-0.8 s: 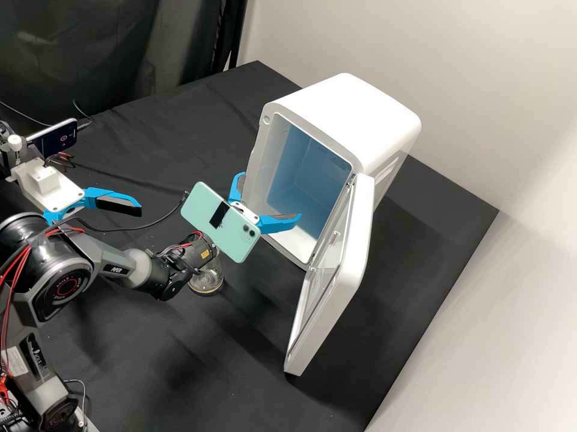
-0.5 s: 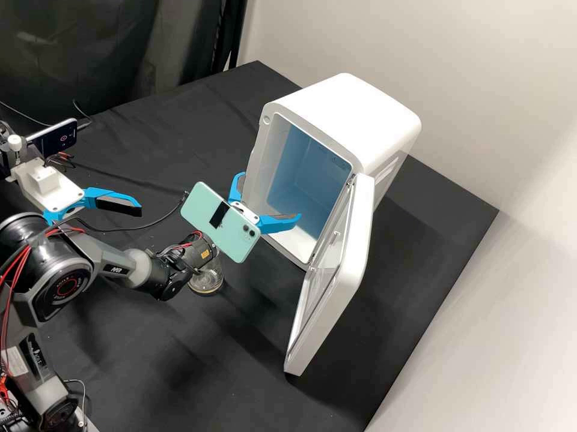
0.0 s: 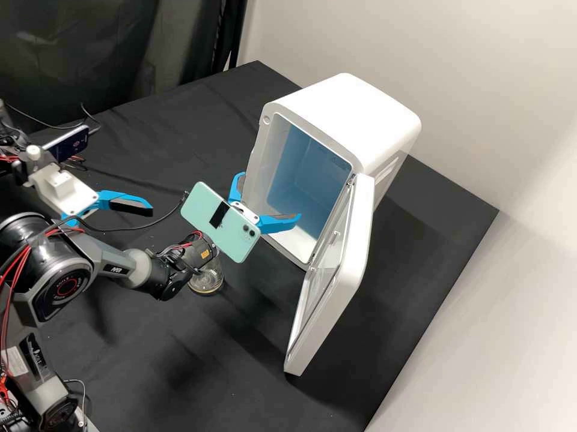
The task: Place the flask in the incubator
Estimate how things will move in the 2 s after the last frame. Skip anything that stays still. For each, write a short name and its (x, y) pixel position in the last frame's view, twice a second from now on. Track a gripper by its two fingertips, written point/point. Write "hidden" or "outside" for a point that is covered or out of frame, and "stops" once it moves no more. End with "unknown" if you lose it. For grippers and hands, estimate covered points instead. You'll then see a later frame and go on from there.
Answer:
robot's left gripper: (85, 253)/(149, 206) (127, 237)/(171, 193) (123, 225)/(166, 185) (124, 198)/(159, 160) (126, 200)/(163, 161)

